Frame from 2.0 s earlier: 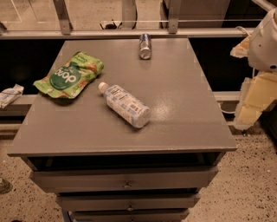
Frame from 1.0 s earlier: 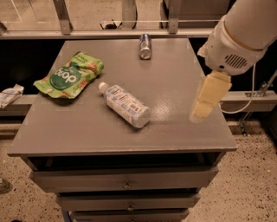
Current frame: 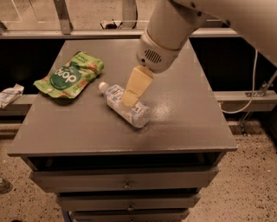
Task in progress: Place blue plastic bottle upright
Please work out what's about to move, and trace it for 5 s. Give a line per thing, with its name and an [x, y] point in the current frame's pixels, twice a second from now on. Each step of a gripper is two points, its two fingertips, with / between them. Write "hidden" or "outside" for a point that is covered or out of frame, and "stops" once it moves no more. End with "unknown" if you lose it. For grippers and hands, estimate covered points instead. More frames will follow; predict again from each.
clear plastic bottle with blue label: [126, 105] [126, 105] [126, 105] [126, 105] [126, 105] [128, 102] [129, 95] [129, 82] [129, 70] [130, 59] [131, 49]
robot gripper with yellow fingers: [126, 109]/[144, 58] [107, 111]/[131, 65] [100, 114]/[126, 72] [99, 114]/[128, 78] [100, 113]/[130, 82] [108, 106]/[127, 86] [112, 99]/[127, 82] [109, 84]/[122, 69] [110, 70]/[121, 56] [112, 58]/[121, 42] [114, 45]/[122, 29]

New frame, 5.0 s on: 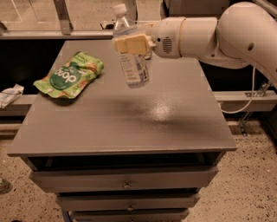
clear plastic bottle with blue label: [131, 49] [129, 46] [128, 44] [123, 45] [116, 47] [115, 57] [115, 67] [116, 74] [116, 77] stops
robot gripper with yellow fingers: [114, 45]/[122, 29] [113, 42]/[122, 28] [112, 40]/[121, 26] [108, 42]/[118, 28] [101, 46]/[114, 30] [100, 57]/[113, 40] [101, 69]/[113, 49] [102, 75]/[115, 55] [103, 78]/[116, 58] [102, 83]/[120, 57] [105, 95]/[130, 54]

